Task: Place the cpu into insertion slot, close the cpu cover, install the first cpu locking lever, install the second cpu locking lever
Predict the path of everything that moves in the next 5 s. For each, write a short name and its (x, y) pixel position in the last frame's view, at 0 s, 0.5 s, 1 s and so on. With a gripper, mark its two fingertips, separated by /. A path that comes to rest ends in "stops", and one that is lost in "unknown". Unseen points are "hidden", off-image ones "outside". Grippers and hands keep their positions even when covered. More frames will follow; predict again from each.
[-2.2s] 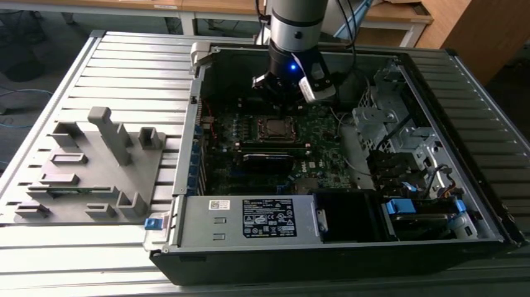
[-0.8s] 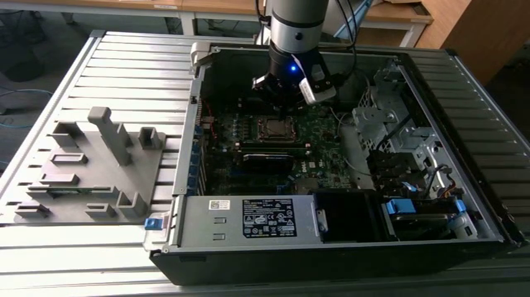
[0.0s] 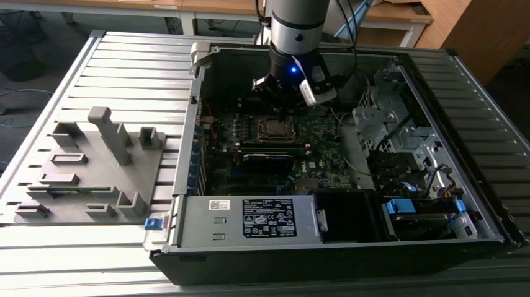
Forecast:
gripper: (284, 119)/(284, 119) (284, 120)/(284, 120) (285, 121)/(285, 121) (284, 122)/(284, 122) (282, 122)/(282, 122) (281, 123)/(281, 123) (282, 125)/(282, 125) (279, 126)/(279, 126) (278, 127)/(278, 127) stops

